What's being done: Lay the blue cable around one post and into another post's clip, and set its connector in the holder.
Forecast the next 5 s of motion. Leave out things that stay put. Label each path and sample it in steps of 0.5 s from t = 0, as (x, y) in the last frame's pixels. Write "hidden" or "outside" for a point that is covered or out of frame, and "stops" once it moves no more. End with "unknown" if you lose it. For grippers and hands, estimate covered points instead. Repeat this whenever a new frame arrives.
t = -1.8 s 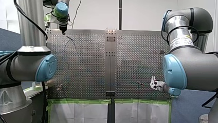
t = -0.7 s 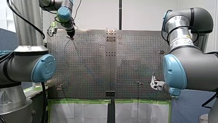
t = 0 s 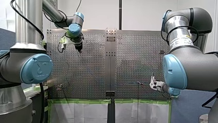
robot's left gripper: (80, 49) (89, 49) (102, 48) (115, 47) (125, 50) (134, 60) (139, 75) (139, 82) (134, 90) (133, 99) (133, 94)

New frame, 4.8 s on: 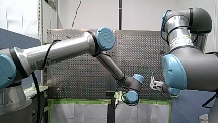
robot's left gripper: (133, 99) (134, 92) (136, 88) (137, 86) (133, 84) (130, 84) (132, 82) (132, 84) (132, 84) (134, 82) (132, 85)
robot's right gripper: (155, 83) (155, 83) (155, 83) (155, 83) (155, 83) (155, 84) (156, 84) (159, 83) (161, 83) (166, 84) (166, 84)

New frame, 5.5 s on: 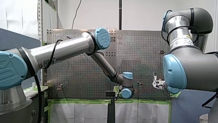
robot's left gripper: (131, 87) (130, 88) (126, 89) (126, 86) (124, 86) (127, 89) (130, 84) (131, 88) (131, 89) (130, 89) (126, 88)
robot's right gripper: (161, 82) (165, 83) (165, 83) (166, 82) (166, 82) (165, 82) (164, 83) stops

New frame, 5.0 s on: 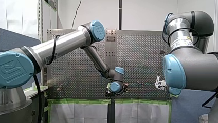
robot's left gripper: (126, 88) (126, 87) (122, 79) (115, 77) (110, 76) (100, 74) (92, 73) (87, 69) (86, 56) (78, 43) (68, 41)

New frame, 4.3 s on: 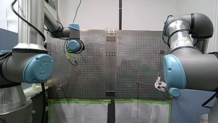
robot's left gripper: (83, 47) (71, 40) (66, 44) (62, 46) (58, 43) (64, 43) (65, 47) (66, 48) (65, 52) stops
robot's right gripper: (163, 85) (163, 85) (163, 85) (163, 85) (163, 85) (163, 85) (163, 85) (163, 85) (163, 85) (163, 83) (164, 79)

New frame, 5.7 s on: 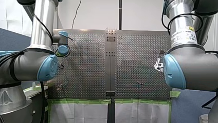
blue cable with connector: (95, 63) (98, 60) stops
robot's right gripper: (163, 69) (162, 59) (162, 48) (163, 53) (165, 54) (166, 54) (164, 51) stops

